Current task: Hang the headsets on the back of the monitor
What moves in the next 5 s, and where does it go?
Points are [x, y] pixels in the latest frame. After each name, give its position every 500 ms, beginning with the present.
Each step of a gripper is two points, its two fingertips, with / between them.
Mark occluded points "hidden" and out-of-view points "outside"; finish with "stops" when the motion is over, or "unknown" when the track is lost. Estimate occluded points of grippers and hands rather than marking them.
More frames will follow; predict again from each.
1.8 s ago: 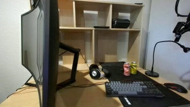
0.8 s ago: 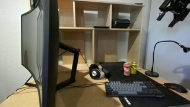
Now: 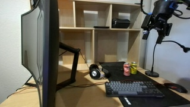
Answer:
gripper: [157, 43]/[145, 39] [141, 53]/[128, 53] [129, 58]/[117, 56] [125, 66]/[113, 65] [121, 66]/[110, 65] [119, 71]/[109, 69] [112, 72]/[104, 68] [111, 74]/[103, 70] [113, 75]/[105, 72] [112, 75]/[105, 72] [110, 74]/[106, 73]

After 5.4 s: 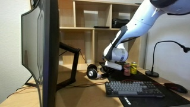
black and silver headphones: [96, 72] [96, 64] [94, 59] [93, 54] [91, 50] [88, 45] [84, 40] [81, 40] [78, 44] [74, 44] [71, 48]
gripper: [107, 75]/[105, 74] [105, 67]/[104, 67] [108, 51]/[107, 51] [109, 47]/[107, 48] [100, 44]/[99, 44] [98, 35]/[96, 36] [96, 34]/[95, 34] [92, 32]/[91, 33] [90, 40]/[88, 40] [86, 39]/[85, 39] [82, 40]/[81, 41]

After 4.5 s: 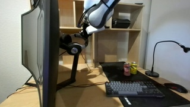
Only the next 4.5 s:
black and silver headphones: [73, 44] [71, 49] [70, 54] [69, 56] [67, 56] [71, 55] [75, 52] [75, 55] [72, 60] [72, 60]
gripper: [86, 39]/[85, 39] [82, 40]/[80, 41] [81, 46]/[80, 47] [81, 48]/[79, 49] [77, 46]/[75, 47] [75, 44]/[72, 46] [82, 38]/[75, 41] [84, 43]/[76, 46] [78, 53]/[72, 53] [79, 48]/[70, 47]

